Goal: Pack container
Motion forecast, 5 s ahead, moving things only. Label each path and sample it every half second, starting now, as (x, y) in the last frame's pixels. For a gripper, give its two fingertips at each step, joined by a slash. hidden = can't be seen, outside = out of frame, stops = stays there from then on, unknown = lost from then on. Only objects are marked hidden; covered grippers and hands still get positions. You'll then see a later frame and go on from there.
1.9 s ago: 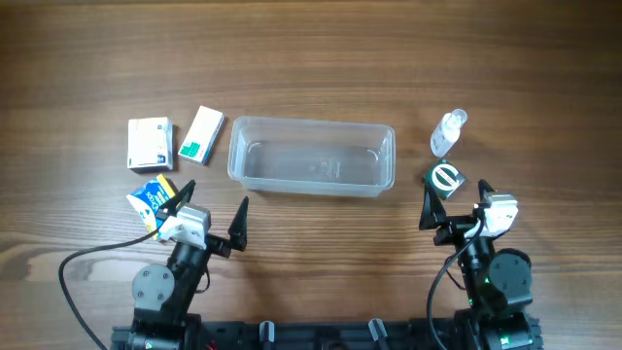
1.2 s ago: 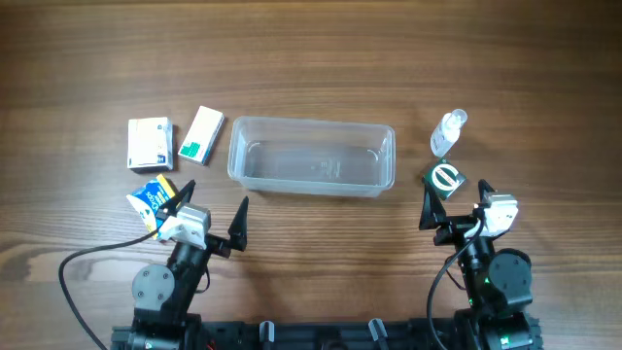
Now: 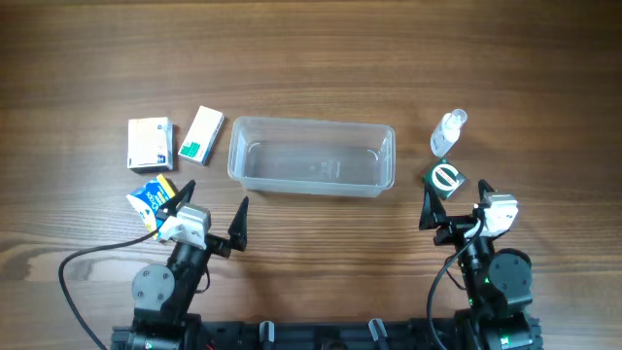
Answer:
left gripper: (194, 180)/(247, 196) (188, 176)/(244, 193) (182, 164)/(248, 173) (170, 141)/(240, 144) (165, 149)/(225, 149) (165, 155)/(221, 155) (170, 157)/(227, 159) (173, 157)/(229, 157) (173, 149)/(230, 148) (160, 134)/(218, 128) (133, 134)/(189, 126)

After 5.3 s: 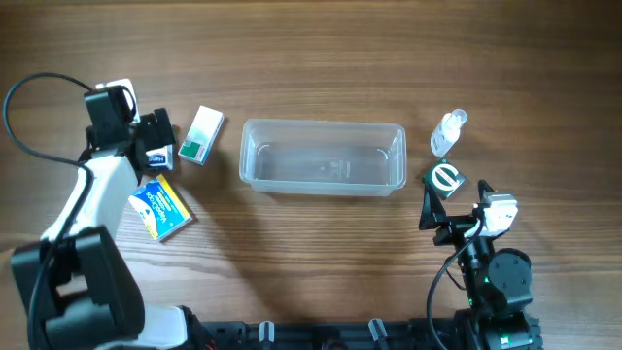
white Hansaplast box: (151, 144) (151, 144) (151, 143) (175, 122) (231, 119) (269, 148) (273, 155) (277, 159) stops
left gripper: (117, 134)/(171, 124) (123, 137)/(178, 129) (127, 142)/(176, 133) (148, 126)/(194, 122) (201, 122)/(245, 126) (242, 144)/(281, 151) (248, 148)/(286, 154) (254, 150)/(291, 155) (257, 153)/(293, 158) (258, 157)/(294, 162) (262, 160)/(297, 165)

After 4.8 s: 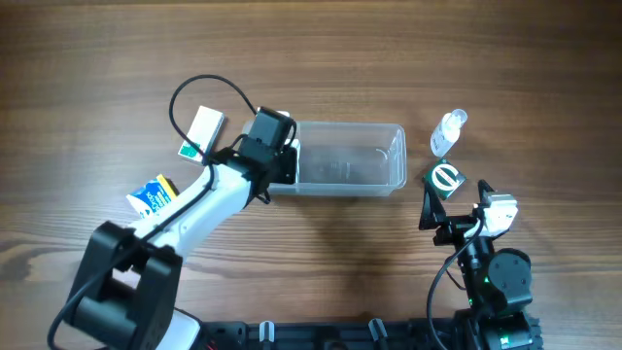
blue and yellow VapoDrops box: (159, 207) (159, 207) (159, 207) (159, 207) (159, 207) (159, 207) (159, 207) (159, 207) (152, 189) (193, 149) (280, 123)
left gripper: (262, 159)/(296, 164) (261, 151)/(296, 156) (213, 149)/(252, 143) (143, 185)/(187, 158) (142, 220)/(183, 186) (144, 221)/(184, 188) (151, 224)/(192, 189) (150, 224)/(189, 192) (143, 212)/(181, 181) (178, 175)/(220, 152) (255, 148)/(297, 140)

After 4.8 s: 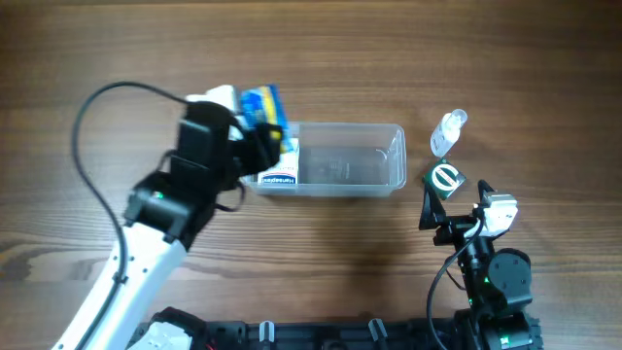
blue and yellow VapoDrops box: (262, 121) (306, 126) (318, 139) (320, 155) (321, 163) stops
left gripper: (236, 149)/(279, 137) (283, 146)/(324, 144) (297, 154)/(336, 154) (299, 162)/(336, 162) (302, 164)/(330, 164) (303, 164)/(324, 165) (289, 160)/(309, 163) (286, 159)/(305, 163) (285, 143)/(306, 147) (295, 158)/(318, 162) (304, 162)/(325, 166)

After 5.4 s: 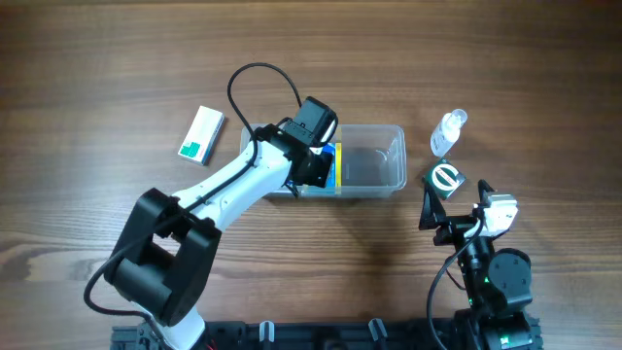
slim white and green box: (201, 134) (201, 134) (201, 134) (201, 134) (201, 134) (201, 134) (201, 134) (201, 134) (201, 133) (200, 129) (219, 99)
left gripper: (311, 164)/(330, 169) (311, 165)/(330, 170) (287, 122)/(311, 127) (160, 93)/(202, 86) (173, 108)/(215, 111) (183, 119)/(225, 132) (183, 118)/(222, 130) (184, 120)/(221, 131) (185, 123)/(218, 133) (185, 121)/(215, 131) (202, 98)/(233, 110)

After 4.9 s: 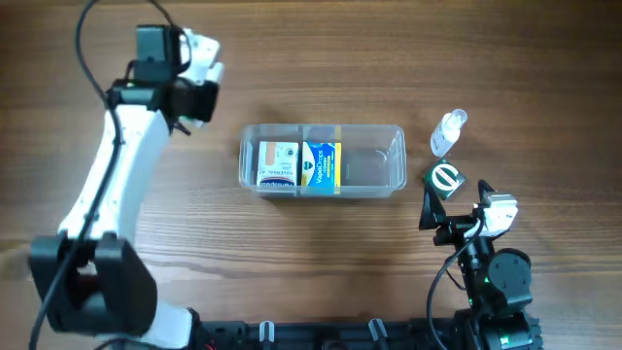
slim white and green box: (201, 93) (262, 122) (279, 149) (290, 162) stops
left gripper: (183, 93)/(216, 102) (249, 118)/(274, 136) (272, 142)/(292, 161) (280, 158)/(302, 148) (274, 149)/(300, 128) (272, 157)/(293, 135) (288, 170)/(305, 148) (291, 175)/(308, 152) (281, 168)/(297, 145) (248, 144)/(264, 123) (185, 121)/(194, 101)

